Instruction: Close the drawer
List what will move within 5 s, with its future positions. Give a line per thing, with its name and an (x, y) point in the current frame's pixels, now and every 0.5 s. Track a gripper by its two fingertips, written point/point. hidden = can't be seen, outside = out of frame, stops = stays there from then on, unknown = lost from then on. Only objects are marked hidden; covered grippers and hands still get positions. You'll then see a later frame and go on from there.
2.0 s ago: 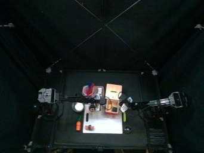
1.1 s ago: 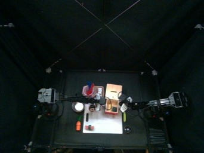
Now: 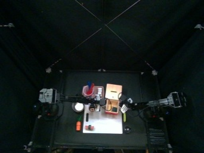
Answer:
left gripper: (106, 106)/(106, 105) (106, 106)/(106, 105) (106, 105)/(106, 104) (106, 105)/(106, 104) (106, 104)/(106, 103) (106, 104)/(106, 103) (106, 103)/(106, 102) (105, 103)/(105, 102) (104, 101)/(104, 100) (112, 87)/(112, 86) (113, 85)/(112, 84)
right gripper: (119, 105)/(119, 104) (118, 105)/(119, 104) (118, 106)/(118, 105) (118, 106)/(118, 105) (118, 104)/(119, 103) (119, 103)/(119, 102) (118, 103)/(118, 102) (118, 103)/(119, 103) (121, 110)/(122, 109) (119, 114)/(119, 113) (113, 113)/(113, 112)

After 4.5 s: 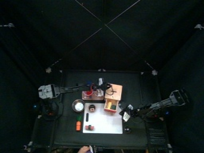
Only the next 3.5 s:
wooden drawer with red front: (111, 105) (111, 105) (111, 105) (112, 101) (113, 98) (113, 96) stops
left gripper: (112, 87)/(112, 86) (113, 85)/(112, 84) (113, 83)/(113, 82) (114, 84)/(113, 83) (114, 84)/(113, 83) (114, 84)/(113, 83) (111, 90)/(111, 89) (101, 98)/(101, 97)
right gripper: (119, 114)/(119, 113) (113, 113)/(113, 112) (106, 113)/(107, 112) (108, 109)/(108, 108) (109, 105)/(110, 104) (110, 102)/(111, 101) (114, 107)/(114, 106) (117, 109)/(117, 108)

